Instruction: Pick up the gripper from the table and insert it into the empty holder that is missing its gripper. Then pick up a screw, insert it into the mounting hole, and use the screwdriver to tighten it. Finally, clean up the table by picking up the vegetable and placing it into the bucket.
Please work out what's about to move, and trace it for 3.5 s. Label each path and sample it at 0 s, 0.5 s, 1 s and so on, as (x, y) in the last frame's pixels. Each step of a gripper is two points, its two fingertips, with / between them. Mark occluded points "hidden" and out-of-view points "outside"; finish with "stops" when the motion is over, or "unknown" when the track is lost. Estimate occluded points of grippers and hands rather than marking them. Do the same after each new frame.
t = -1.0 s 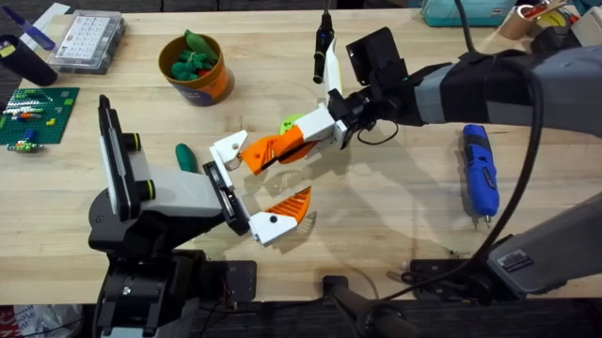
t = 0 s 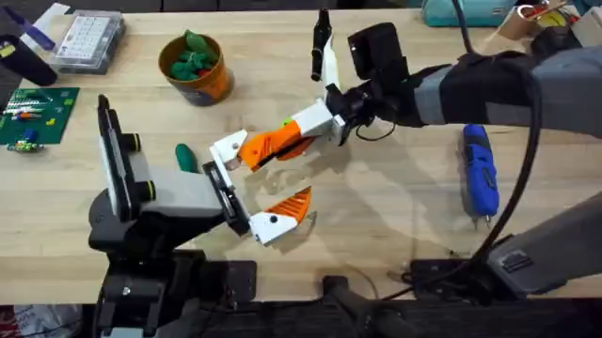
orange gripper finger: (262, 148) (262, 147) (254, 146) (250, 144) (247, 141) (246, 141) (247, 141) (254, 147)
left gripper: (311, 186)/(281, 139) (311, 185)/(281, 138) (310, 183)/(279, 136) (308, 178)/(275, 133) (305, 173)/(272, 131) (305, 172)/(271, 131) (305, 173)/(272, 132) (311, 185)/(281, 140)
right gripper: (258, 159)/(267, 161) (258, 158)/(267, 161) (244, 155)/(255, 159) (236, 153)/(248, 158) (231, 153)/(244, 157) (228, 153)/(246, 158) (228, 155)/(252, 165) (244, 137)/(264, 159)

